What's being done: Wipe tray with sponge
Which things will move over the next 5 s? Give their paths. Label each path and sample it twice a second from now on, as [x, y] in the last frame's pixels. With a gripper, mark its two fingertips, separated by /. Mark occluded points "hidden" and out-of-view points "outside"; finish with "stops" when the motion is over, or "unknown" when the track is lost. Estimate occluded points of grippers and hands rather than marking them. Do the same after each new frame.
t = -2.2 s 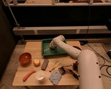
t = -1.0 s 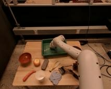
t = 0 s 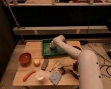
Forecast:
dark sponge: [53, 48] [53, 48] [53, 48] [51, 48] [51, 51] [53, 51] [57, 50] [58, 49] [57, 47] [52, 46] [50, 48]
robot's right gripper: [52, 46]/[51, 46] [52, 46]/[51, 46] [52, 46]/[51, 46] [49, 44]/[48, 44] [49, 47]/[48, 47] [51, 48]/[51, 48] [55, 47]/[55, 47] [58, 45]/[57, 45] [55, 44]/[55, 44] [50, 44]/[50, 44] [48, 43]/[48, 44]

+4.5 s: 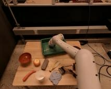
dark sponge: [52, 46] [50, 48] [51, 50] [54, 49] [57, 48] [55, 47] [50, 48] [49, 50] [53, 50] [58, 48] [57, 47]
robot's right gripper: [50, 44]/[50, 44] [48, 43]/[48, 44] [49, 47]/[48, 47] [54, 47]/[53, 47] [56, 45]/[55, 45] [53, 44]/[53, 44] [47, 45]/[47, 45] [47, 48]/[46, 48] [51, 47]/[51, 48] [57, 45]/[56, 45] [56, 44]/[55, 44]

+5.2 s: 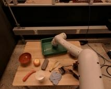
dark sponge: [55, 47] [50, 49] [51, 50] [52, 50] [51, 49] [51, 48] [51, 50] [55, 49] [58, 48] [56, 47] [55, 48]
robot's right gripper: [53, 44]/[53, 44] [48, 46]/[47, 46] [49, 48]/[48, 48] [56, 46]/[55, 46] [56, 44]/[56, 44] [50, 44]/[49, 44] [49, 48]/[48, 48] [54, 47]/[53, 47] [58, 45]/[57, 45] [55, 44]/[54, 44] [50, 45]/[49, 45]

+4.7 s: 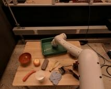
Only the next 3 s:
dark sponge: [55, 47] [54, 49] [54, 51] [59, 49] [56, 48] [52, 48] [48, 49]
robot's right gripper: [53, 44]/[53, 44] [49, 46]/[49, 46] [52, 49]/[52, 49] [57, 46]/[56, 46] [55, 44]/[55, 44] [50, 44]/[49, 45] [46, 48]/[45, 48]

